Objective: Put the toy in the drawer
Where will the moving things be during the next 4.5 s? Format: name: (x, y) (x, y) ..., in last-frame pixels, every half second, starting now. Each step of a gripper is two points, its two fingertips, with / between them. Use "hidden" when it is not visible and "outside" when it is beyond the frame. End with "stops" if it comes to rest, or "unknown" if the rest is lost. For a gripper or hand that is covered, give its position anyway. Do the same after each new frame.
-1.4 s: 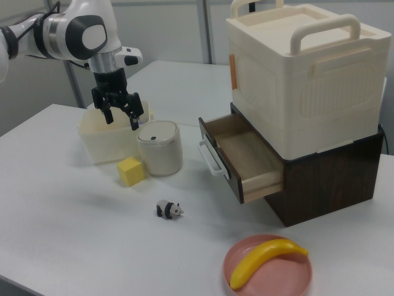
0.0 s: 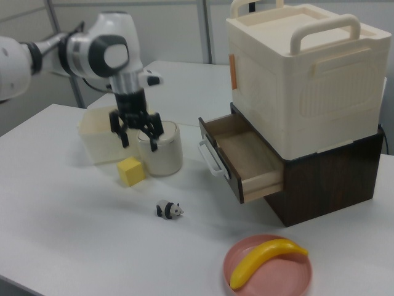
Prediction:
panda toy: (169, 210) (169, 210) (171, 210) (173, 211) (178, 181) (186, 141) (223, 136) (229, 136) (224, 138) (223, 139)
gripper: (153, 150)/(127, 147) (172, 181)/(143, 184) (181, 197)/(157, 206) (175, 203)/(164, 207) (176, 186)/(166, 190) (189, 128)/(179, 132) (230, 117)/(220, 122) (238, 121)/(215, 130) (191, 134)/(165, 136) (157, 133)/(134, 130)

